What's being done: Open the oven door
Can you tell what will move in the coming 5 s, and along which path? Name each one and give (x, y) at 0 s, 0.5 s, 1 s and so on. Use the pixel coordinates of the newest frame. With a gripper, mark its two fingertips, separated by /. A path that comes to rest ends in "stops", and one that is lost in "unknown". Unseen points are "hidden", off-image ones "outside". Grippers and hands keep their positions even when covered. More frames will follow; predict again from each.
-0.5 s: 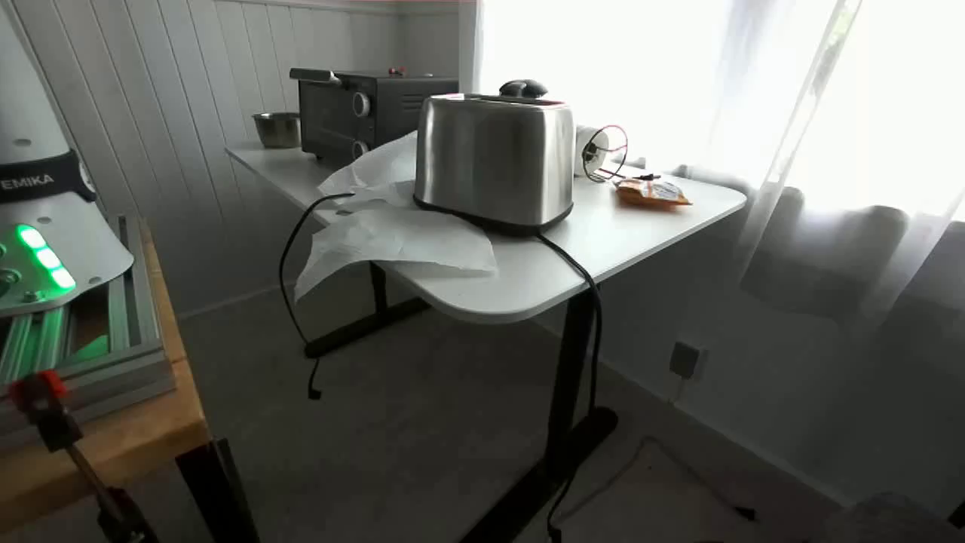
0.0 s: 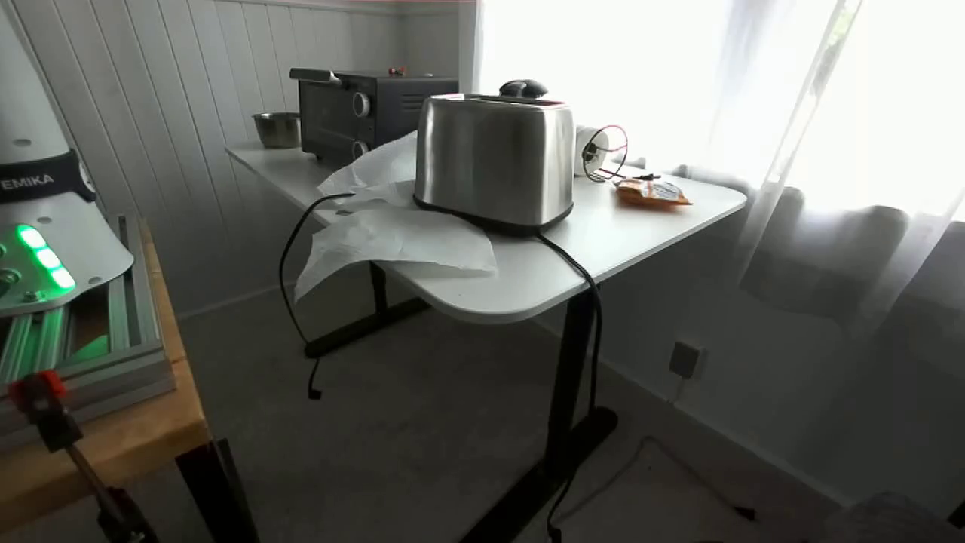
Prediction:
gripper: outside (342, 22)/(329, 16) (353, 44)/(336, 32) (347, 52)/(332, 44) (347, 70)/(344, 63) (347, 72)/(344, 66) (347, 72)/(344, 66) (323, 76)/(328, 71) (307, 75)/(325, 74) (310, 83)/(329, 82) (308, 87)/(324, 85)

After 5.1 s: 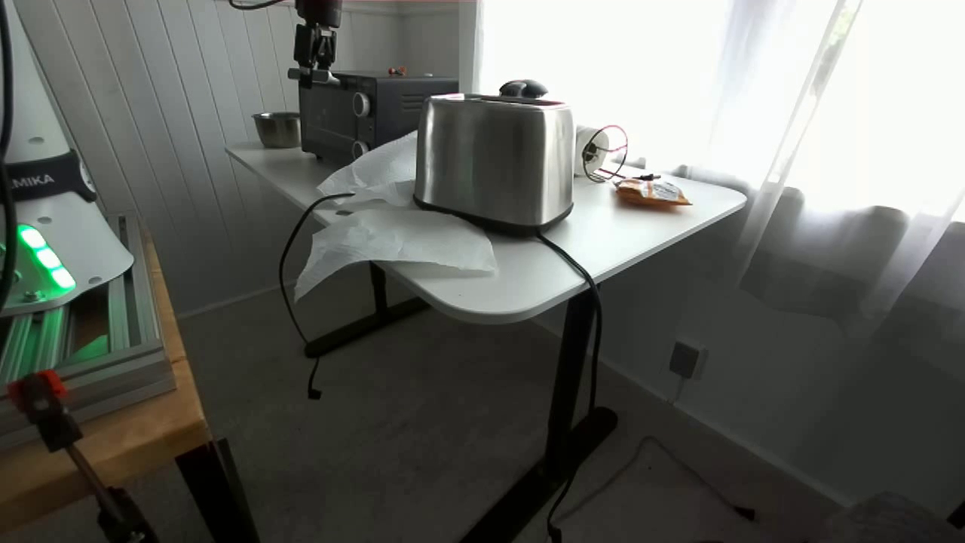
glass oven door with handle: (320, 115) (315, 115) (310, 116) (306, 116) (303, 118) (300, 118) (299, 118) (292, 122) (281, 136) (273, 156) (273, 154)
gripper: (306, 88)/(321, 85) (285, 87)/(296, 88) (291, 87)/(298, 88) (298, 86)/(295, 89) (292, 87)/(290, 89) (276, 87)/(287, 88) (261, 83)/(284, 87) (223, 74)/(260, 92) (195, 64)/(238, 92) (183, 55)/(225, 85) (202, 45)/(241, 74)

